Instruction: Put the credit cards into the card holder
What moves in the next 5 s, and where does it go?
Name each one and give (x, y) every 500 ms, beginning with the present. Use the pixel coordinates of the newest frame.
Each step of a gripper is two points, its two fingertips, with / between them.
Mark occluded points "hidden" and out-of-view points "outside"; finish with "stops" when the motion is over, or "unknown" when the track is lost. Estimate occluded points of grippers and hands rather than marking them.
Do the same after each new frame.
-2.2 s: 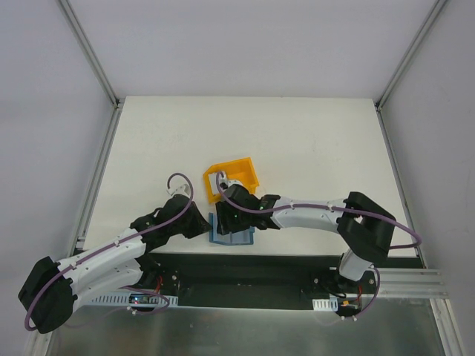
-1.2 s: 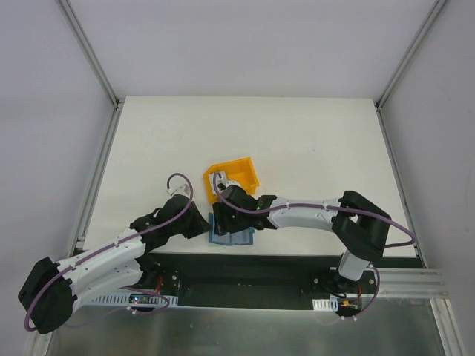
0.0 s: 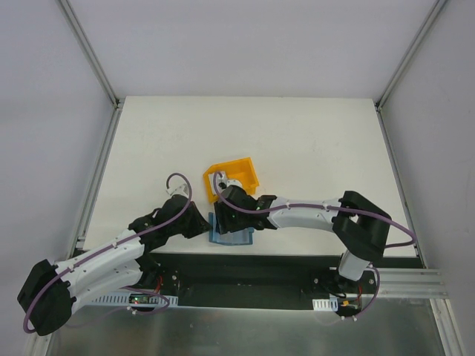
robot's right gripper: (218, 229)/(229, 226) (225, 225)/(235, 223) (242, 227)/(251, 225) (248, 228)/(260, 225) (251, 236)/(262, 234) (248, 226)/(259, 226) (263, 226)/(274, 226) (270, 229)/(279, 228) (243, 193)/(256, 191) (220, 179)/(234, 178) (217, 182)/(232, 182)

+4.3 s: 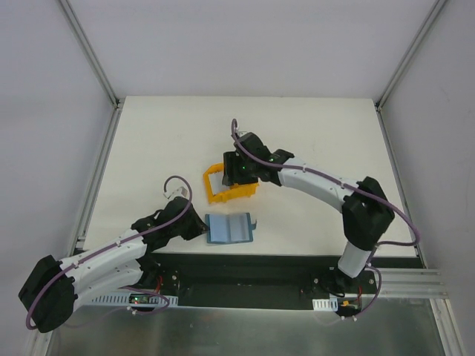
yellow plastic bin: (231, 180) (231, 180) (230, 181) (226, 181) (220, 181) (215, 182) stops
silver credit card: (220, 182) (220, 182) (220, 182) (220, 181) (221, 179) (222, 178) (228, 173) (237, 198) (235, 217) (233, 227) (233, 227)
stack of silver cards: (218, 182) (218, 182) (218, 183) (214, 184) (208, 185) (203, 186) stops
robot's right gripper: (224, 182)/(238, 181) (219, 180)/(234, 179) (217, 183)/(229, 183) (221, 181)/(226, 181) (222, 178)/(225, 178) (225, 177)/(225, 177) (231, 162)/(231, 162) (242, 202)/(242, 202) (236, 220)/(236, 220) (237, 226)/(237, 226) (235, 228)/(235, 228)

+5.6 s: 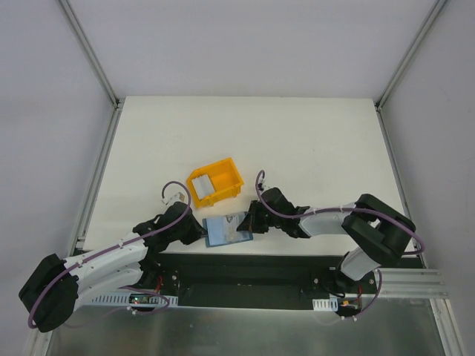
yellow plastic bin: (215, 182) (215, 182) (215, 182) (215, 182) (215, 182) (216, 182) (217, 181) (229, 180) (239, 179) stops
silver credit card: (232, 227) (226, 228) (219, 230) stops
stack of silver cards: (203, 186) (203, 186) (203, 186) (203, 186) (203, 186) (203, 186) (205, 185) (217, 183) (226, 182) stops
robot's right gripper: (237, 229)/(237, 229) (232, 229)/(232, 229) (224, 231)/(224, 231) (226, 229)/(230, 229) (223, 193)/(233, 191) (234, 174)/(246, 172) (239, 176)/(248, 174) (254, 178)/(258, 177) (260, 176)/(270, 173) (240, 164)/(253, 162) (230, 177)/(242, 175)

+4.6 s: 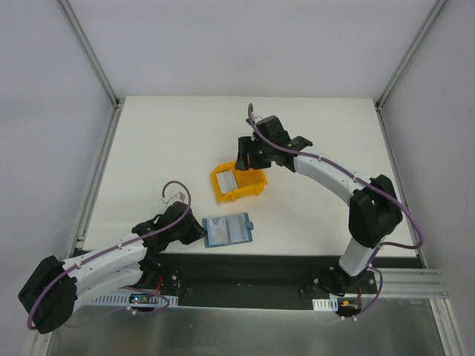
robot's right gripper: (236, 167)/(249, 166) (227, 188)/(240, 186) (222, 221)/(233, 217) (218, 224)/(230, 221) (213, 230)/(226, 227) (212, 232)/(226, 228) (211, 232)/(224, 228) (214, 230)/(225, 226) (217, 229)/(230, 225) (213, 229)/(226, 225) (212, 230)/(225, 225)

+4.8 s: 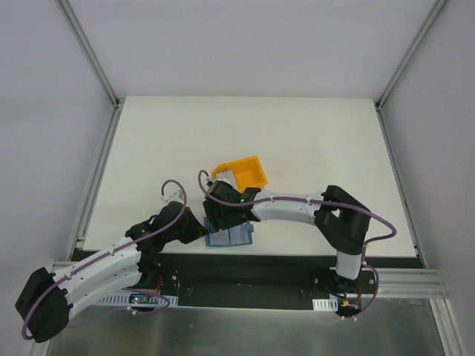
robot's left gripper: (208, 231)/(208, 231) (209, 231)/(209, 231) (208, 231)/(208, 231) (208, 230)/(208, 230) (208, 230)/(208, 230) (209, 227)/(210, 227) (219, 223)/(219, 223) (213, 228)/(213, 228) (206, 233)/(206, 232) stops
robot's right gripper: (211, 230)/(225, 225) (216, 229)/(228, 224) (211, 230)/(224, 224) (215, 230)/(227, 226) (220, 229)/(231, 225) (229, 228)/(235, 227) (235, 230)/(237, 230) (243, 224)/(246, 223) (241, 223)/(243, 222) (241, 229)/(244, 228) (235, 222)/(243, 221)

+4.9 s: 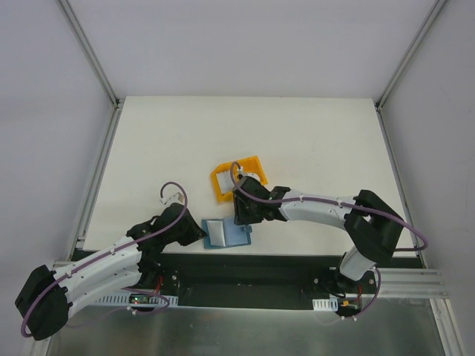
robot's right gripper: (236, 222)/(243, 221) (232, 226)/(240, 225) (234, 224)/(242, 223) (236, 225)/(243, 225) (230, 224)/(233, 224) (210, 229)/(216, 227) (215, 203)/(224, 201) (217, 178)/(230, 177) (226, 183)/(242, 182) (225, 182)/(237, 182) (228, 181)/(234, 180)

